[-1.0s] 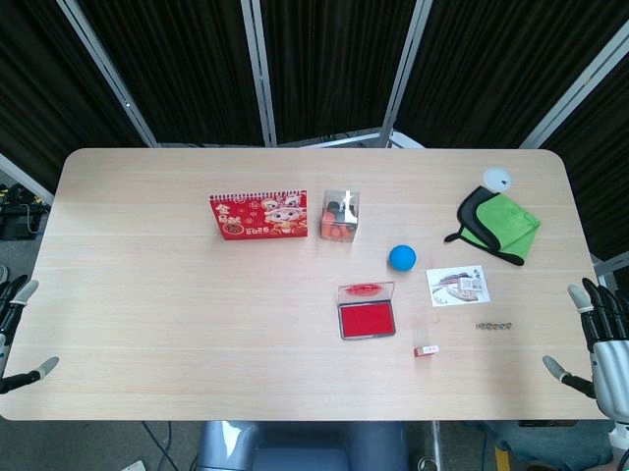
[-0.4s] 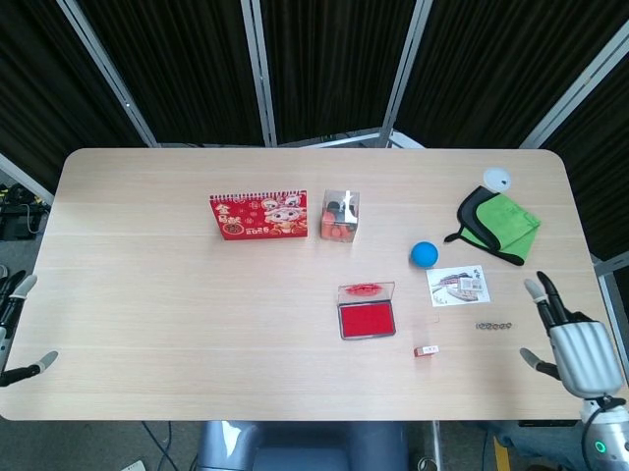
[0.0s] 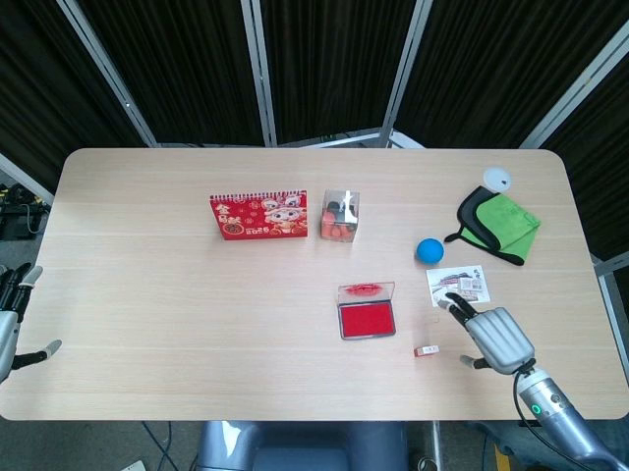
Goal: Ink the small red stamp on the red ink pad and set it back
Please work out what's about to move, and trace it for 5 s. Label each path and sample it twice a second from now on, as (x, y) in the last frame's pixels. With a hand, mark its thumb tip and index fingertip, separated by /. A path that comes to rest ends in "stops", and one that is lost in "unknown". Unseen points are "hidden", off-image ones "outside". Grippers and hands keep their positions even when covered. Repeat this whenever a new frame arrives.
small red and white stamp: (426, 351) (426, 351) (426, 351) (426, 351) (420, 341) (399, 322) (379, 317) (375, 321) (375, 323) (376, 320) (405, 310)
blue ball: (429, 251) (426, 240) (421, 229) (420, 236) (420, 248) (422, 255) (423, 252) (427, 244) (436, 235) (431, 240) (424, 248)
right robot hand: (461, 357)/(439, 302) (435, 357)/(423, 329) (430, 357)/(419, 337) (427, 355)/(420, 341) (420, 345)/(417, 335) (399, 326)/(396, 316) (376, 321)/(372, 311) (372, 325)/(368, 315) (371, 327)/(368, 317) (374, 324)/(370, 314) (404, 314)/(401, 303)

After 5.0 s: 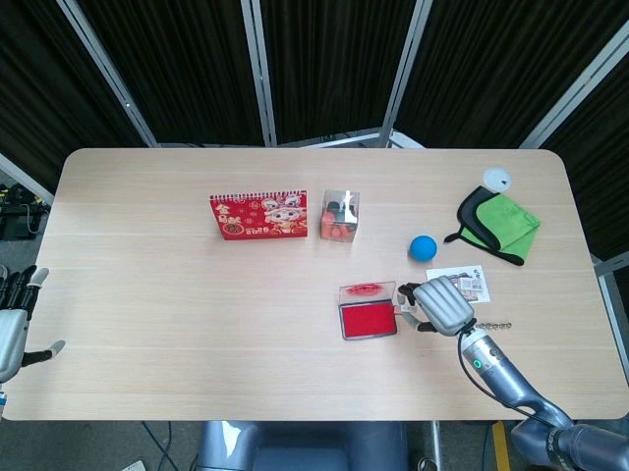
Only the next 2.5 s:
small red and white stamp: (405, 310) (431, 315) (432, 321) (435, 325) (435, 317) (435, 317)
blue ball: (424, 248) (428, 253) (434, 246) (434, 238) (428, 242) (430, 249)
right robot hand: (404, 314)/(401, 303) (431, 319)/(429, 309) (433, 325)/(431, 313) (436, 332)/(433, 314) (438, 325)/(434, 307) (444, 325)/(437, 287)

